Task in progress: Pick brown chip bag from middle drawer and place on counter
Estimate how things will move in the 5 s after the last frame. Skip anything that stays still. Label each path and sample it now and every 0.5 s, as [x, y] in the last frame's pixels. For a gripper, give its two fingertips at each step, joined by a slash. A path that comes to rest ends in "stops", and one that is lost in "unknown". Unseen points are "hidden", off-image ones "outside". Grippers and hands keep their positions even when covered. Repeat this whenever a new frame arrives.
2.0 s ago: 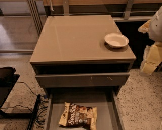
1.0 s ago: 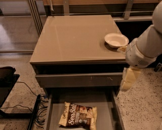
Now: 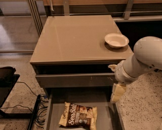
robot gripper: [108, 66]/[113, 102] [102, 79]/[106, 113] [96, 92]/[100, 127] [93, 93]/[98, 128] [88, 97]/[91, 129] [86, 100]/[87, 129] [86, 104]/[84, 129] [85, 104]/[81, 129] [85, 105]/[79, 127] [83, 107]/[79, 125] [82, 110]/[79, 122]

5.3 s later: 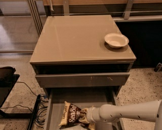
brown chip bag: [78, 116] [78, 116] [79, 113] [82, 105] [86, 91] [86, 90] [88, 85] [87, 79] [86, 74] [84, 66] [80, 55]
robot gripper: [80, 112]/[79, 120] [80, 112]/[79, 118] [82, 107]/[81, 115] [85, 98]/[85, 107] [90, 83]/[89, 93] [90, 82]/[90, 93] [91, 76]/[92, 88] [91, 70]/[91, 82] [90, 63]/[90, 76] [88, 55]/[88, 68] [85, 45]/[84, 57]

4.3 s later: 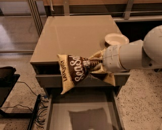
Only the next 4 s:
brown chip bag: [85, 70] [82, 59] [78, 47] [77, 38] [83, 36] [87, 36] [88, 38] stops
robot gripper: [89, 59]/[90, 72] [86, 48]/[86, 61] [84, 38]/[82, 50] [83, 31]/[81, 41] [87, 29]/[85, 38] [92, 32]/[89, 40] [94, 34]/[89, 41] stops

